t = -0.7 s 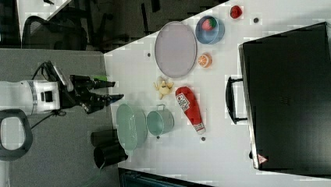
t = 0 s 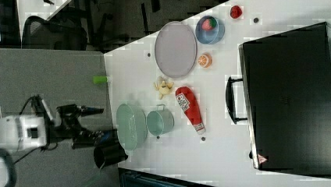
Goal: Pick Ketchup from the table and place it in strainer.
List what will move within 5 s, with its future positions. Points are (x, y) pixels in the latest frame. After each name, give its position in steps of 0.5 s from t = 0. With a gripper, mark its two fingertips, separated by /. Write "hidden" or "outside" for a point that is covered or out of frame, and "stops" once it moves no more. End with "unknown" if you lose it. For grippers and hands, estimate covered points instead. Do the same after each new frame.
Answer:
red ketchup bottle: (190, 108) (190, 108) (190, 108) (190, 109) (191, 113) (174, 111) (150, 108) (135, 117) (121, 127) (108, 136) (122, 129)
black robot gripper: (103, 111)/(117, 133) (131, 106)/(142, 120) (159, 102)/(167, 108) (178, 101)/(185, 103) (186, 105)/(195, 106) (172, 104)/(182, 105) (148, 100)/(158, 101) (134, 110)/(143, 111) (121, 122)/(130, 122) (108, 132)/(117, 133) (116, 131)/(126, 133)

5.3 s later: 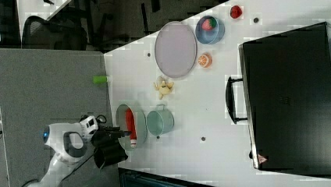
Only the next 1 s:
black robot gripper: (121, 130)/(131, 133) (123, 117)/(134, 130) (124, 104)/(136, 126)

